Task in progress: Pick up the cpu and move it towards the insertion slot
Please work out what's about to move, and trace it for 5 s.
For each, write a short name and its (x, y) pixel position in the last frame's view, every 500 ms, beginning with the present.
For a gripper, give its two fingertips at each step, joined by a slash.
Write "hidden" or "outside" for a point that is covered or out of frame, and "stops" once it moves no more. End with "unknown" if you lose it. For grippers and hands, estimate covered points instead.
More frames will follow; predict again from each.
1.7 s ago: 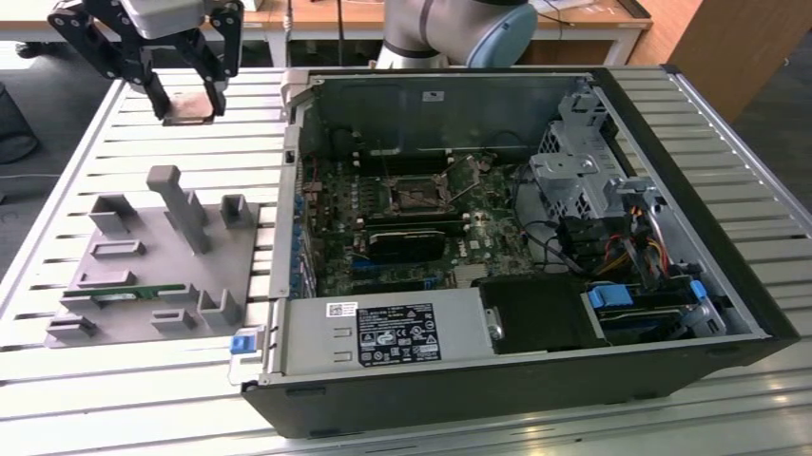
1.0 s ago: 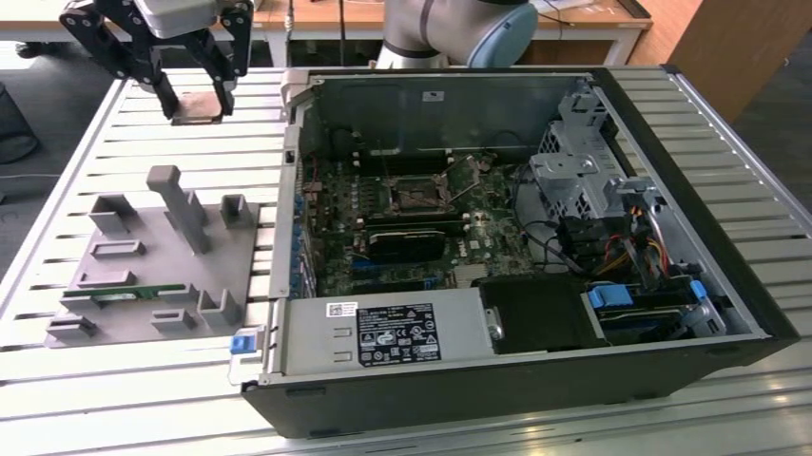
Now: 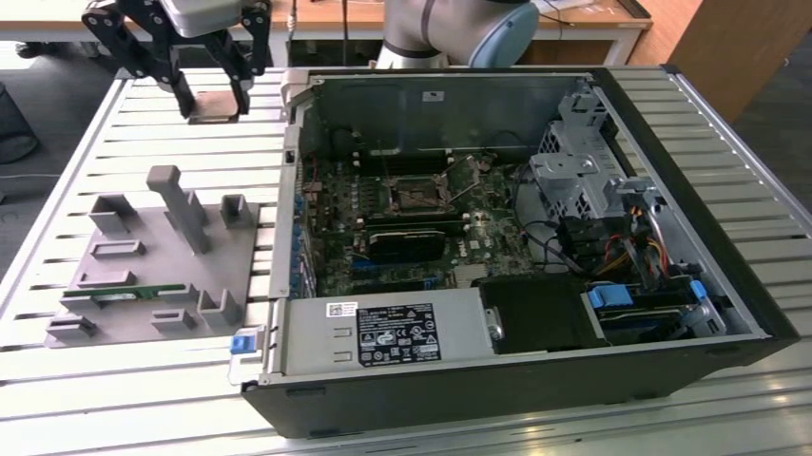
square silver CPU: (213, 106) (223, 106) (232, 106) (239, 105) (247, 105) (255, 105) (263, 104) (273, 102) (282, 100) (291, 98) (300, 97)
black two-finger gripper: (188, 114)/(244, 110) (196, 113)/(252, 110) (205, 113)/(261, 110) (213, 113)/(269, 109) (220, 112)/(276, 109) (228, 111)/(284, 108) (237, 110)/(291, 107) (246, 109)/(301, 106) (255, 107)/(310, 104) (264, 105)/(319, 102) (273, 103)/(327, 101)

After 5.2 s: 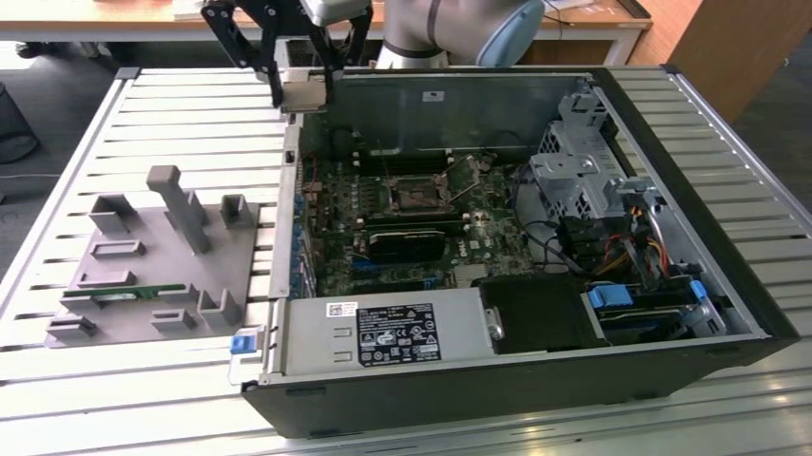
square silver CPU: (303, 96) (312, 95) (320, 93) (329, 92) (339, 89) (348, 87) (354, 83) (361, 80) (368, 77) (376, 74) (387, 72)
black two-finger gripper: (277, 103)/(330, 100) (286, 101)/(338, 99) (295, 100)/(347, 97) (304, 98)/(356, 95) (313, 96)/(365, 93) (322, 93)/(373, 91) (329, 90)/(380, 87) (336, 86)/(386, 84) (343, 83)/(393, 81) (352, 80)/(401, 78) (364, 78)/(412, 76)

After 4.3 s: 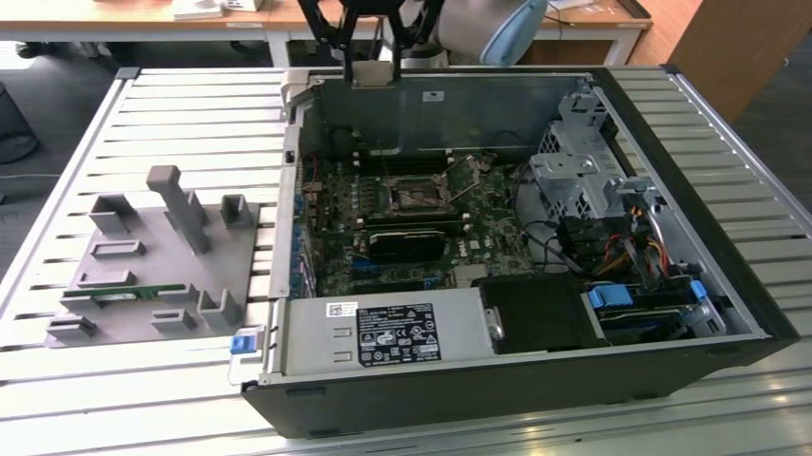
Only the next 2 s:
square silver CPU: (372, 75) (383, 73) (394, 71) (405, 69) (414, 67)
black two-finger gripper: (348, 81)/(397, 79) (359, 79)/(408, 77) (370, 76)/(419, 75) (382, 74)/(429, 73) (391, 72)/(438, 71)

